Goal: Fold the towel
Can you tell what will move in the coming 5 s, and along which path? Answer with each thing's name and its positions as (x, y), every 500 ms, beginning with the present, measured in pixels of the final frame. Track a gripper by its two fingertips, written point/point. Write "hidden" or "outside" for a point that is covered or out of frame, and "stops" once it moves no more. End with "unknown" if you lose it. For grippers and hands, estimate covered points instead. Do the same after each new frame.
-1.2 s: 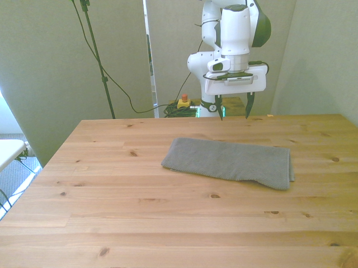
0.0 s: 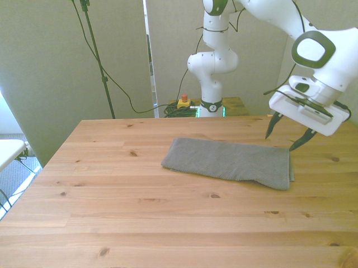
gray towel: (230, 162) (230, 162) (230, 162) (230, 162) (230, 162) (230, 162) (233, 158) (236, 153) (227, 149) (213, 149) (206, 152)
gripper: (268, 137)/(290, 148) (276, 148)/(297, 161) (273, 151)/(293, 164) (262, 150)/(281, 163) (265, 153)/(283, 164) (270, 157)/(280, 163) (278, 149)/(279, 150) (277, 134)/(277, 134) (243, 110)/(243, 110) (210, 114)/(210, 114) (194, 129)/(194, 129)

